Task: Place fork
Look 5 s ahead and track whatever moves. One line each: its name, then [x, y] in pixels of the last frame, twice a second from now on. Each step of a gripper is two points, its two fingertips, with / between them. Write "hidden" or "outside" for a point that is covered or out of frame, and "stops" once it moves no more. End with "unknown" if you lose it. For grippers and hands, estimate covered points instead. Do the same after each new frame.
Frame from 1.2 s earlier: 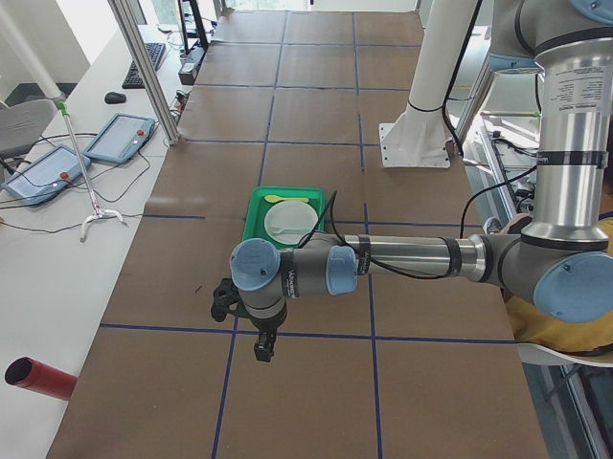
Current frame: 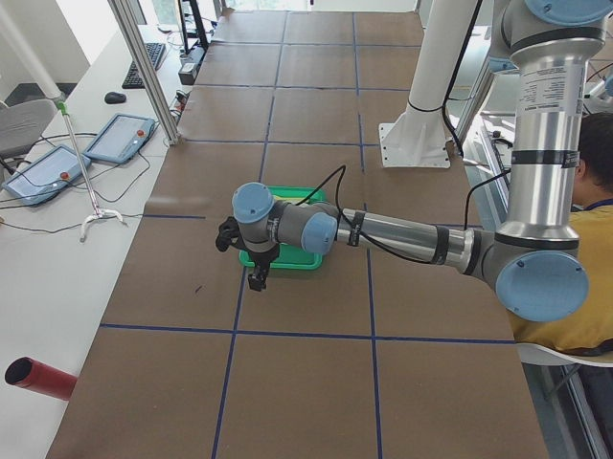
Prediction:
pale plastic fork: hidden [291, 231] [291, 231] [291, 231] [291, 231] [291, 231] [291, 231] [291, 230] [289, 234] [282, 246] [279, 251]
black gripper: [256, 291]/[259, 287] [270, 255]/[272, 251] [273, 247]/[275, 243] [276, 241]/[277, 237] [279, 238]/[279, 235] [283, 239]/[283, 235] [282, 237]/[283, 233] [282, 235]/[283, 232] [280, 238]/[282, 235] [275, 251]/[277, 248] [271, 258]/[272, 254]

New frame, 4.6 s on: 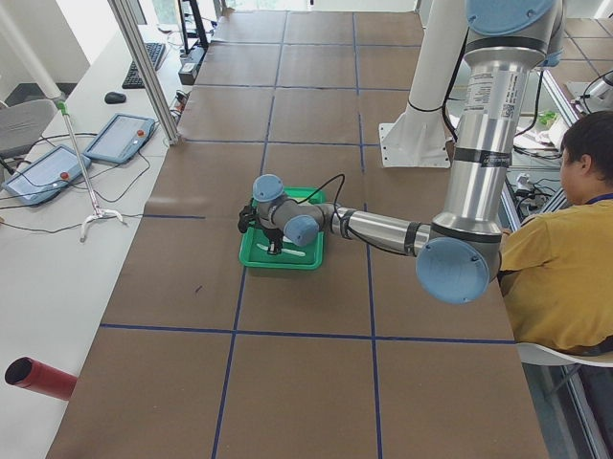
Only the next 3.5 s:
black gripper: [274, 254]/[276, 251] [269, 259]/[271, 256] [254, 279]/[257, 275] [221, 326]/[225, 321] [220, 351]/[225, 346] [231, 369]/[236, 362] [239, 379]/[244, 372] [238, 373]/[242, 366]

